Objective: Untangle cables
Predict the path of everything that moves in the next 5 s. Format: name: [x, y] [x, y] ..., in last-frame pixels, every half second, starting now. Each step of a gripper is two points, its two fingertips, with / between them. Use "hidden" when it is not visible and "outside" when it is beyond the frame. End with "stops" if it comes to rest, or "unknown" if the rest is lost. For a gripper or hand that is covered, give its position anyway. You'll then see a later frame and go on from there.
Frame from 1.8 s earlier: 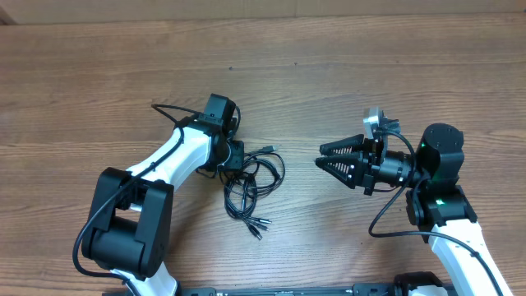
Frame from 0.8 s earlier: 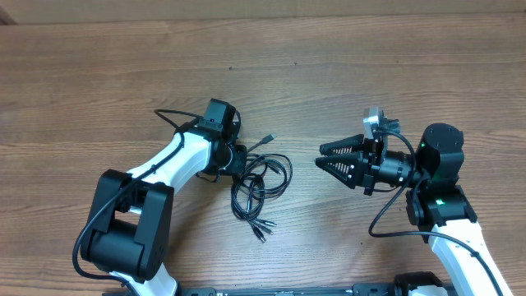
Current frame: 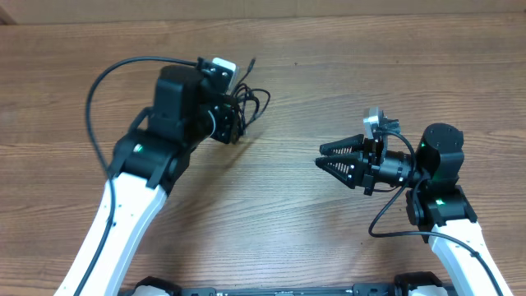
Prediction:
tangled black cable bundle: [247, 105] [271, 131] [288, 141] [293, 141] [301, 138] [309, 136] [316, 134] [316, 137] [311, 136] [311, 126] [325, 126]
robot's left gripper: [232, 101]/[232, 101] [255, 114]/[255, 114] [274, 126]/[274, 127] [279, 126]/[279, 126] [263, 111]/[263, 111] [288, 102]/[288, 102] [315, 117]/[315, 118] [314, 115]/[314, 115] [273, 130]/[277, 131] [257, 135]/[285, 141] [257, 133]/[294, 141]
robot's right gripper: [318, 160]/[320, 149] [318, 159]/[320, 148] [318, 160]/[321, 143] [308, 167]/[310, 155] [308, 169]/[311, 156] [308, 160]/[314, 149] [308, 152]/[312, 148] [310, 149]/[310, 149] [311, 142]/[311, 142] [312, 131]/[312, 131] [324, 121]/[324, 121]

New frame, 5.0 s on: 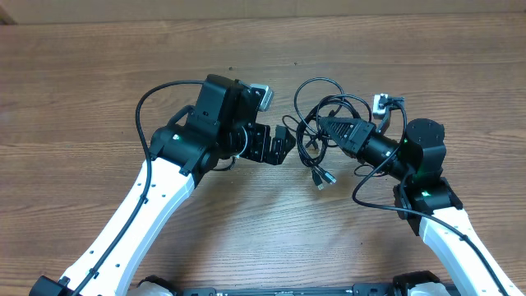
tangled black cable bundle: [325, 126] [328, 118] [335, 97] [343, 81] [345, 77] [345, 76] [344, 82] [341, 90] [337, 99] [335, 95] [323, 106]
robot's left gripper: [257, 133]/[294, 141] [264, 116]/[299, 135] [278, 101]/[311, 126] [302, 97]/[328, 133] [332, 101]/[355, 143] [339, 111]/[341, 114] [334, 107]/[335, 107] [321, 101]/[321, 101] [307, 93]/[307, 93] [285, 90]/[302, 104] [254, 89]/[292, 109]
robot's right gripper: [324, 121]/[324, 121] [333, 113]/[333, 113] [343, 94]/[343, 94] [354, 75]/[354, 75] [353, 74]/[353, 74] [351, 76]/[351, 76] [346, 82]/[346, 82] [343, 89]/[343, 89] [343, 95]/[343, 95] [333, 97]/[333, 97] [321, 110]/[321, 110]

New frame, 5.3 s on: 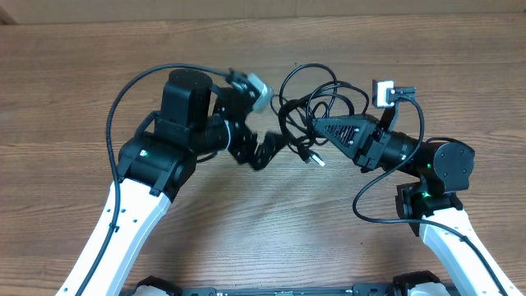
tangled black cable bundle: [316, 113] [313, 123] [312, 129] [303, 128] [296, 128] [294, 129] [294, 127] [296, 120] [297, 127] [295, 129] [294, 136]
robot's left gripper: [260, 107]/[290, 138] [275, 110]/[286, 160] [287, 126]/[290, 151] [287, 137]/[287, 138] [271, 133]/[271, 134] [272, 133]/[272, 133] [274, 125]/[274, 125] [275, 124]/[276, 125] [280, 128]/[280, 128] [274, 131]/[275, 131] [275, 139]/[275, 139]
robot's right gripper: [317, 122]/[317, 122] [314, 133]/[314, 133] [313, 137]/[313, 137] [311, 139]/[311, 139] [307, 130]/[307, 130] [306, 133]/[306, 133] [305, 137]/[305, 136] [305, 139]/[305, 136] [305, 138]/[305, 137] [305, 138]/[305, 138] [328, 122]/[328, 122]

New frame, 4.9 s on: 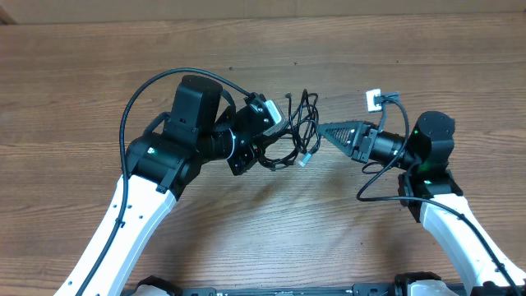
tangled black cable bundle: [294, 134] [294, 145] [296, 138] [271, 183] [265, 181] stops
robot's left gripper: [274, 137]/[274, 137] [277, 142]/[277, 143] [279, 135]/[279, 135] [283, 134]/[283, 134] [268, 148]/[268, 148] [253, 184]/[261, 189] [235, 187]/[256, 200] [249, 198]/[270, 213] [257, 191]/[271, 199] [265, 188]/[269, 190] [269, 186]/[272, 188]
robot's right gripper: [322, 127]/[322, 127] [328, 125]/[329, 125] [308, 153]/[308, 149] [309, 146]/[311, 144] [308, 150]/[313, 148] [308, 150]/[321, 152] [309, 149]/[325, 153] stops

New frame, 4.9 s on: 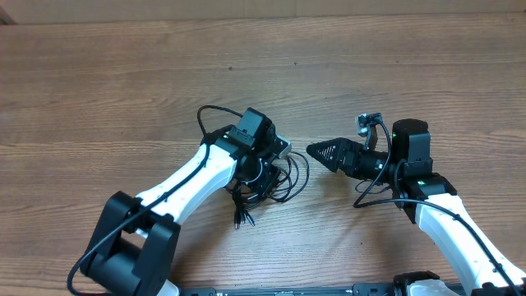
tangled black cable bundle: [266, 182] [265, 185] [257, 187] [255, 185] [277, 143] [290, 133] [310, 132] [315, 130] [318, 129] stops
robot's left gripper: [270, 184]/[271, 184] [267, 192]/[274, 196] [256, 193]/[264, 199] [258, 193]/[258, 193] [285, 131]/[285, 131] [299, 124]/[299, 124] [319, 128]/[319, 128] [325, 124]/[325, 124] [328, 124]/[329, 124] stops
robot's right gripper: [309, 150]/[327, 156] [310, 150]/[327, 155] [310, 149]/[327, 155] [310, 149]/[327, 155] [310, 147]/[325, 159] [313, 129]/[317, 143] [316, 126]/[319, 139] [319, 123]/[322, 134] [320, 126]/[321, 130] [325, 126]/[325, 126] [329, 125]/[329, 125]

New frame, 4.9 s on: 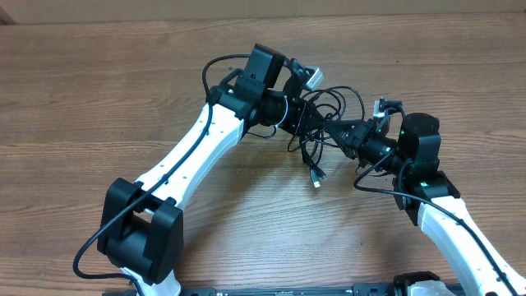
tangled black cable bundle: [319, 127] [325, 122] [320, 125] [315, 129] [310, 129] [292, 125] [282, 119] [255, 126] [239, 130] [240, 124] [241, 122]
robot's left gripper: [326, 123]/[326, 123] [339, 121]/[339, 121] [352, 130]/[352, 130] [326, 105]/[326, 105] [316, 97]/[316, 97] [292, 71]/[292, 71] [285, 65]/[285, 65] [225, 135]/[225, 135] [215, 75]/[215, 74] [191, 98]/[220, 62] [157, 125]/[190, 96]
robot's right gripper: [327, 126]/[327, 126] [334, 127]/[334, 127] [337, 131]/[337, 131] [335, 129]/[346, 144] [330, 116]/[347, 138] [345, 102]/[354, 119] [343, 104]/[351, 121] stops

